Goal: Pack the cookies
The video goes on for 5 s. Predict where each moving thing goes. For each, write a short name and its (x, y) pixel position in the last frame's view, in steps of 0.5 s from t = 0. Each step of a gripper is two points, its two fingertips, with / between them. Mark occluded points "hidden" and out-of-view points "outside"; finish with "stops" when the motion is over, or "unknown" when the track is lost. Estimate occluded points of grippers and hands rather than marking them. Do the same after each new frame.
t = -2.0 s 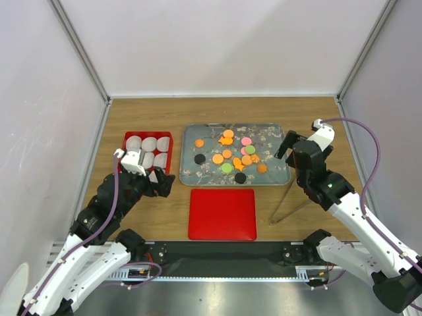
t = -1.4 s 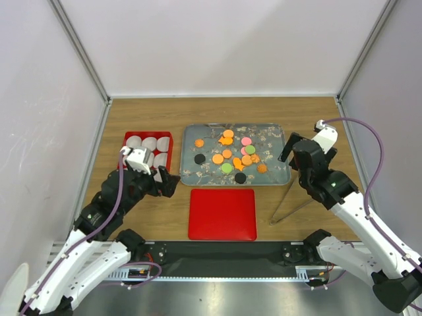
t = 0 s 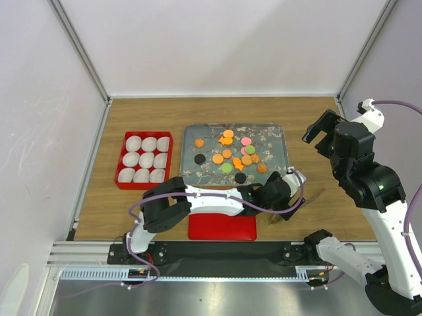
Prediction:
metal tongs: (293, 201) (293, 201) (294, 200) (294, 200) (295, 199) (274, 192) (249, 187) (229, 188) (227, 191) (225, 194) (223, 195)
robot's left gripper: (279, 192)/(295, 209) (280, 196)/(296, 212) (281, 197)/(296, 211) (284, 198)/(295, 208) (288, 192)/(300, 203) (281, 184)/(293, 195) (246, 175)/(258, 183) (221, 183)/(232, 189) (218, 189)/(229, 194) (218, 191)/(228, 196) (218, 194)/(226, 198)
robot's right gripper: (311, 127)/(336, 141) (309, 127)/(334, 141) (309, 129)/(334, 143) (310, 130)/(335, 144) (312, 129)/(337, 144) (315, 130)/(340, 144) (308, 137)/(334, 149) (296, 144)/(321, 154) (294, 146)/(319, 155) stops

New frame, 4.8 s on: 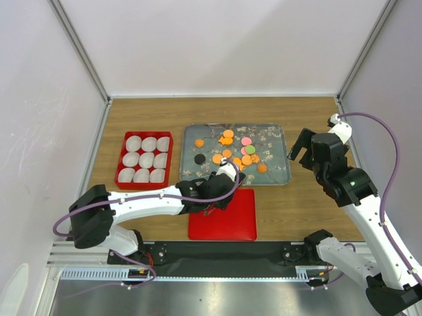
metal tongs: (224, 195) (222, 194) (219, 187) (193, 164) (172, 151) (157, 149) (157, 152) (157, 146) (173, 151) (189, 165) (190, 170)
black round cookie: (240, 178) (239, 177) (235, 171) (204, 146) hidden hidden hidden (164, 145) hidden hidden hidden
robot's left gripper: (217, 192)/(227, 198) (218, 194)/(225, 198) (216, 187)/(223, 190) (196, 168)/(204, 170) (159, 149)/(168, 149) (152, 152)/(161, 151) (152, 154)/(162, 153) (151, 150)/(163, 149) (168, 148)/(180, 148) (180, 165)/(191, 167) (183, 170)/(195, 172)
robot's right gripper: (294, 147)/(318, 157) (294, 146)/(318, 156) (291, 143)/(315, 153) (284, 139)/(309, 146) (283, 136)/(306, 142) (280, 139)/(303, 145) stops

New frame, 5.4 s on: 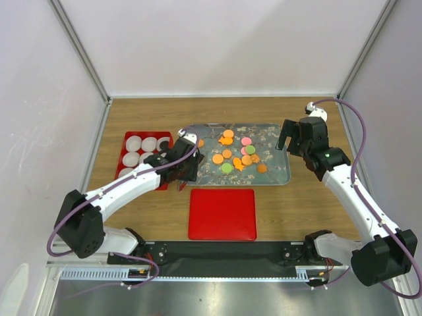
metal tongs: (189, 172) (188, 164) (173, 151) (145, 148) (145, 152) (153, 152) (188, 157) (203, 170) (206, 172) (200, 168) (178, 153)
black round cookie: (200, 159) (196, 149) (193, 136) hidden hidden hidden hidden (150, 145) (150, 145) (150, 145) hidden
orange round cookie: (218, 159) (218, 159) (218, 159) (218, 159) (218, 159) (218, 159) (218, 159) (218, 159) (217, 158) (209, 152) (193, 135)
robot's left gripper: (185, 173)/(195, 175) (186, 168)/(193, 170) (164, 148)/(172, 148) (142, 151)/(150, 149) (141, 155)/(151, 153) (142, 155)/(154, 152) (180, 158)/(192, 159) (196, 169)/(208, 173) (199, 173)/(210, 176) (199, 173)/(208, 175) (171, 152)/(180, 152)

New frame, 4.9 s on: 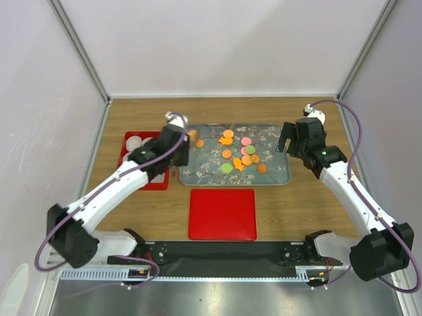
metal tongs: (185, 153) (136, 151) (134, 154) (133, 151) (138, 149) (172, 151) (205, 176) (209, 182) (210, 184) (211, 181) (199, 175)
orange round cookie: (193, 135) hidden hidden hidden hidden hidden (134, 145) (134, 145) (134, 145) (134, 145) hidden
green round cookie: (227, 168) (227, 168) (227, 168) (227, 168) (227, 168) (227, 168) (227, 168) (227, 168) (227, 168) (226, 165) (211, 160)
robot's left gripper: (178, 155)/(187, 156) (134, 154)/(142, 152) (131, 160)/(139, 157) (128, 156)/(138, 153) (128, 154)/(139, 150) (168, 152)/(180, 152) (195, 177)/(206, 181) (202, 183)/(213, 188) (203, 185)/(213, 189) (207, 182)/(214, 185) (194, 168)/(203, 171)

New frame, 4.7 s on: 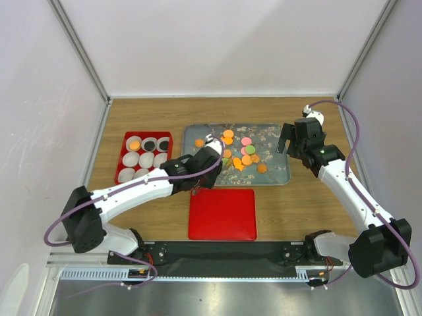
metal tongs: (211, 176) (188, 174) (165, 172) (151, 168) (154, 159) (177, 157) (193, 162) (208, 168) (210, 163) (200, 154) (159, 164)
green round cookie: (225, 161) (199, 159) (173, 156) (157, 156) (159, 160) hidden hidden (159, 161) hidden hidden (159, 161)
orange round cookie: (227, 153) (227, 153) (227, 153) (227, 153) (227, 153) (227, 153) (227, 153) (227, 153) (224, 147) (214, 134) (166, 144)
robot's left gripper: (205, 176)/(213, 179) (171, 158)/(181, 159) (143, 168)/(153, 167) (144, 174)/(155, 173) (144, 164)/(156, 163) (183, 164)/(195, 166) (200, 169)/(211, 172) (205, 170)/(215, 173) (208, 166)/(215, 169) (195, 155)/(203, 157) (144, 168)/(153, 167)

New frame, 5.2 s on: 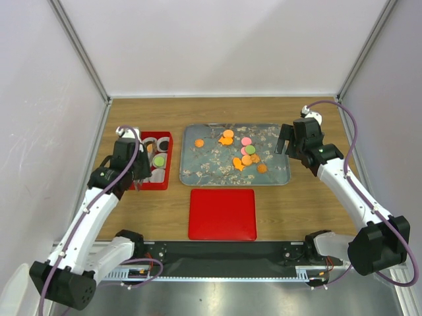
metal tongs: (144, 168) (143, 171) (144, 171) (144, 169) (190, 169) (214, 178) (220, 178) (223, 178) (223, 177) (215, 174) (207, 171)
orange round cookie: (150, 148) (147, 156) (147, 160) (147, 162) hidden (147, 162) stops
orange fish-shaped cookie: (238, 164) (238, 164) (238, 164) (238, 164) (238, 164) (238, 164) (238, 164) (238, 164) hidden (220, 156) (218, 155)
robot's left gripper: (140, 169)/(148, 168) (136, 172)/(144, 170) (135, 174)/(145, 171) (136, 171)/(147, 169) (183, 171)/(195, 173) (205, 181)/(217, 185) (213, 181)/(226, 186) (218, 178)/(228, 182) (220, 177)/(228, 181) (212, 171)/(219, 174) (198, 172)/(206, 174)

